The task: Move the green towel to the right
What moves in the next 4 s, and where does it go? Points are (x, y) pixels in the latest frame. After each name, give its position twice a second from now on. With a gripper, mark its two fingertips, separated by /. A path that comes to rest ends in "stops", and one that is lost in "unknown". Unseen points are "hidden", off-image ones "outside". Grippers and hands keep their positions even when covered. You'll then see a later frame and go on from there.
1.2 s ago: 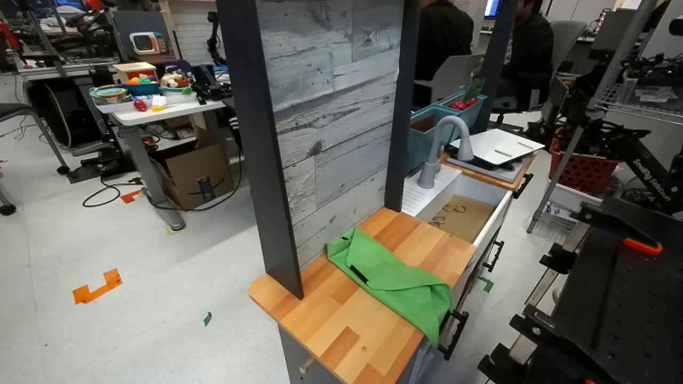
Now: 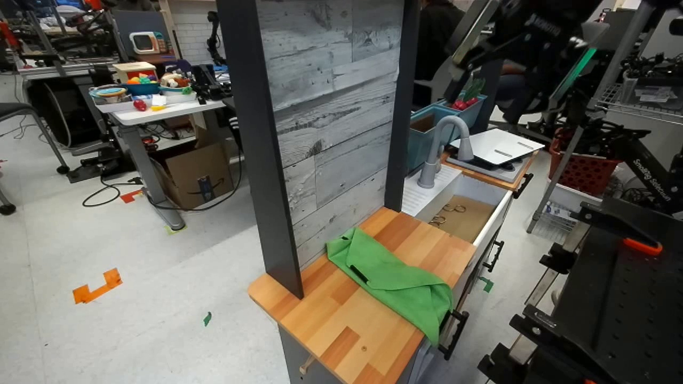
green towel: (394, 282) (394, 282) (394, 282) (394, 282) (395, 281) (406, 276) (420, 268) (438, 255) (440, 251)
gripper: (506, 119)/(450, 102) (446, 213)/(392, 191) (408, 251)/(366, 224) (403, 278)/(366, 251) (398, 285)/(364, 258) (406, 289)/(372, 264) (426, 275)/(393, 252) (449, 262)/(417, 241) (444, 248)/(412, 228)

